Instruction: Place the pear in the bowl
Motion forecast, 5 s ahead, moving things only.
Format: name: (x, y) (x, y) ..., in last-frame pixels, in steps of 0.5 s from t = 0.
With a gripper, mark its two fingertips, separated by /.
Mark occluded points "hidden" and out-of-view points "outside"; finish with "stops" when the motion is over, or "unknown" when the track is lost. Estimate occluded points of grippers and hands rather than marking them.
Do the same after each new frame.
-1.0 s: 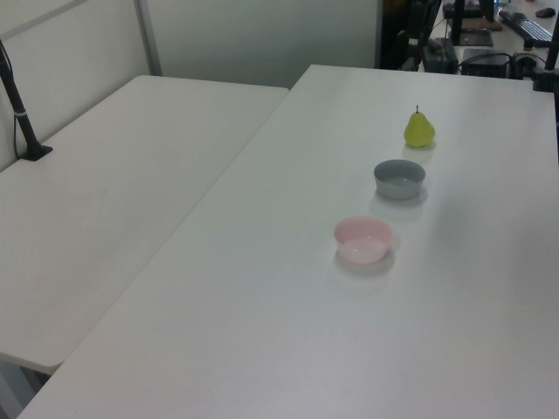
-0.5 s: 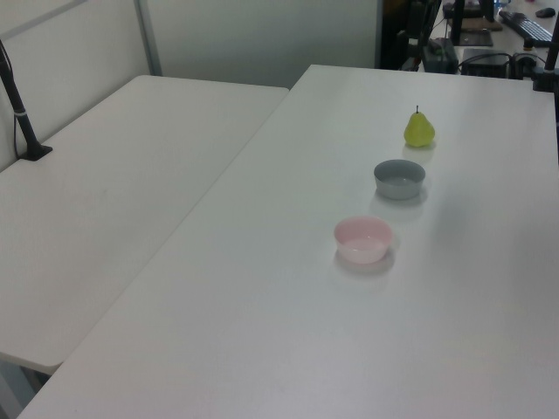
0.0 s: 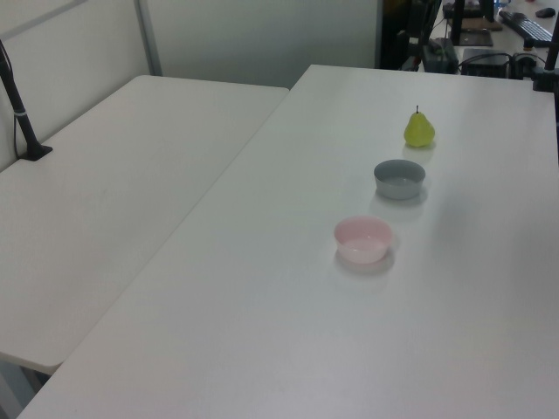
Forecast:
green pear: (419, 131) (419, 131) (419, 131) (419, 131) (419, 131) (419, 131) (419, 131) (419, 128) (418, 107) (417, 76) (404, 78)
black robot gripper: (412, 53)/(419, 44) (428, 46)/(433, 39) (421, 59)/(426, 49) (420, 91)/(424, 80) (423, 120)/(427, 107) (424, 128)/(428, 115) (421, 138)/(425, 124) (420, 134)/(424, 123) (420, 114)/(424, 103) (420, 84)/(425, 73) (408, 86)/(414, 74)

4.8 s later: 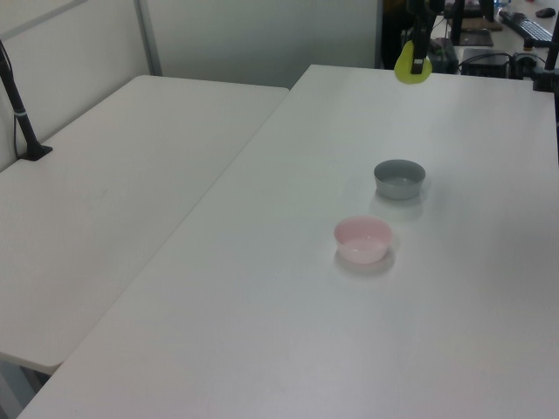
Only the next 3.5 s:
green pear: (413, 65) (393, 95) (375, 155) (365, 201) (365, 222) (368, 230) stops
black robot gripper: (417, 72)/(422, 62) (397, 104)/(404, 91) (378, 164)/(386, 149) (368, 210)/(376, 193) (367, 228)/(375, 210) (364, 230)/(373, 209) (374, 165)/(383, 145) (393, 96)/(401, 81)

